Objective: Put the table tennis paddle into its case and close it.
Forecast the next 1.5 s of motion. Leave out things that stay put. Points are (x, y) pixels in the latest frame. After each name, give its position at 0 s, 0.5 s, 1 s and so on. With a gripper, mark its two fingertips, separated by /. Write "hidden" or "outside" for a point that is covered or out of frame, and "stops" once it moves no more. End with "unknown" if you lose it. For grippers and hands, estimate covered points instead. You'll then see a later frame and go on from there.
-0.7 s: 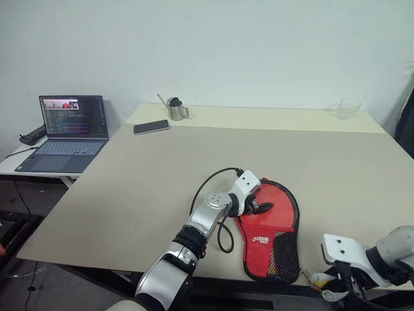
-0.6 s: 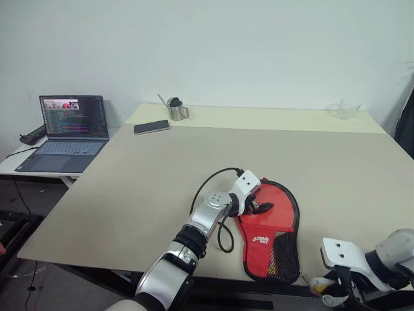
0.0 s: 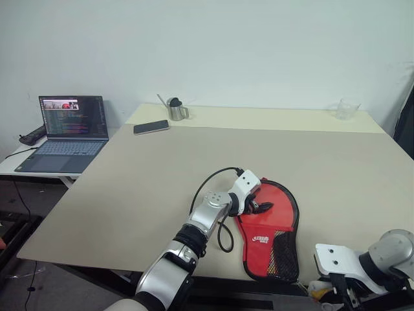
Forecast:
white plush zipper charm: (325, 296) (325, 285) (306, 297) (293, 295)
left gripper: (270, 203)/(274, 205) (266, 201)/(270, 203) (218, 159)/(230, 174) (150, 170)/(158, 189)
right gripper: (316, 285)/(319, 301) (317, 251)/(326, 285) (307, 179)/(307, 203) (317, 169)/(316, 192)

